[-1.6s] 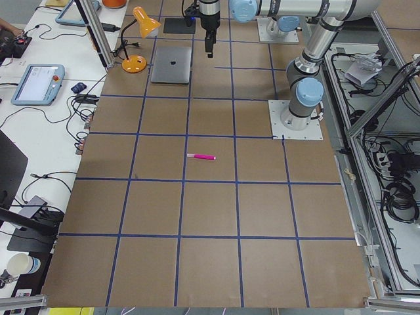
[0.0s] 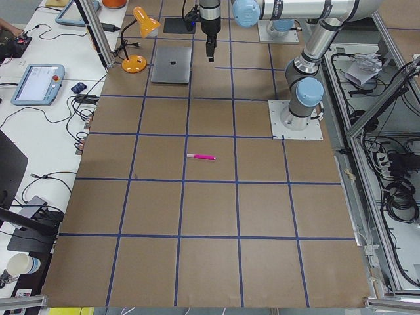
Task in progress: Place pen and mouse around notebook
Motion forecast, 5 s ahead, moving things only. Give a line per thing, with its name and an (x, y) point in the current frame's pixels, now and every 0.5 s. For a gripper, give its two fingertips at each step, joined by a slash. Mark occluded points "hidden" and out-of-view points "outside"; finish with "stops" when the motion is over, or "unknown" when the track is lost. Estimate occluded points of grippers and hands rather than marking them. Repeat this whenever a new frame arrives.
pink pen: (201, 157) (201, 157) (201, 157) (201, 157) (201, 157) (201, 157) (201, 157) (199, 155) (195, 152) (190, 138) (184, 115)
white computer mouse: hidden hidden (210, 7) (210, 7) (210, 7) (210, 7) (210, 6) (202, 6) (187, 10) (179, 15) (177, 22)
right gripper: (211, 62)/(211, 58) (210, 83)/(209, 78) (208, 108)/(208, 102) (205, 141)/(206, 135) (199, 156)/(200, 150) (197, 164)/(198, 158) (198, 164)/(199, 156) (197, 161)/(198, 154) (194, 157)/(195, 152) (190, 142)/(191, 138) (186, 117)/(188, 114)
left gripper: outside outside outside outside (211, 10)/(211, 5) (210, 10)/(210, 5) (210, 9)/(210, 4) (202, 10)/(202, 4) (187, 13)/(187, 8) (179, 19)/(179, 13) (177, 25)/(177, 19)

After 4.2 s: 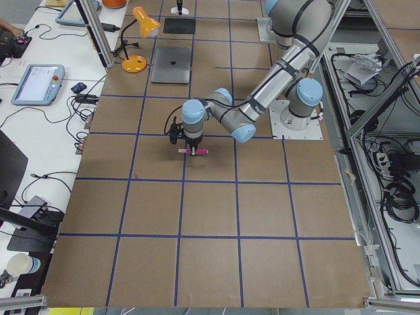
pink pen: (194, 151) (186, 127) (186, 106) (191, 88) (196, 70) (201, 68) (204, 66) stops
white computer mouse: (180, 11) (178, 19) (177, 22) stops
right gripper: (193, 156)/(194, 151) (187, 130)/(189, 126) (188, 108)/(190, 105) (192, 88)/(195, 87) (196, 69)/(200, 69) (200, 67)/(204, 67) (202, 66)/(206, 66) (202, 68)/(206, 67) (201, 70)/(205, 68) (199, 72)/(202, 69) (197, 73)/(199, 68)

